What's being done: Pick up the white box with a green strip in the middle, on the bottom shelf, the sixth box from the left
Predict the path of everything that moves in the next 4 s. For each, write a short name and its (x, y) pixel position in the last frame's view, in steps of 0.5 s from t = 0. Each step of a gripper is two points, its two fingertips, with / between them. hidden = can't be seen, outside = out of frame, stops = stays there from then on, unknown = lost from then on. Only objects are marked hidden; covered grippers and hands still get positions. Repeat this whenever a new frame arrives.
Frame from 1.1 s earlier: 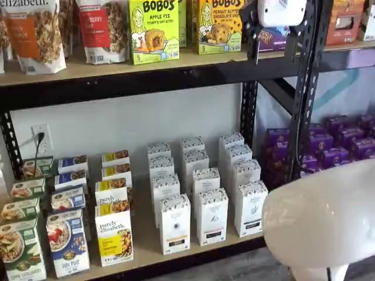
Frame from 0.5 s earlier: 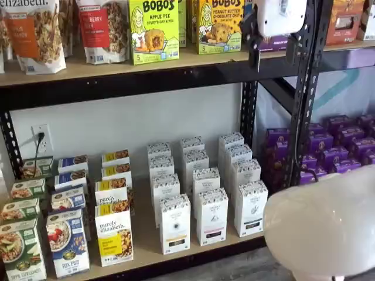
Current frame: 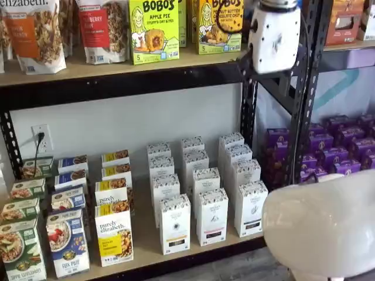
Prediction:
black two-finger robot gripper: (250, 101)/(284, 97) (244, 139)/(274, 135) (240, 169)/(268, 164) (243, 191)/(270, 186) (245, 204)/(272, 198) (244, 207)/(271, 201) (242, 207)/(269, 201) (241, 204)/(267, 199) (241, 201)/(267, 196)

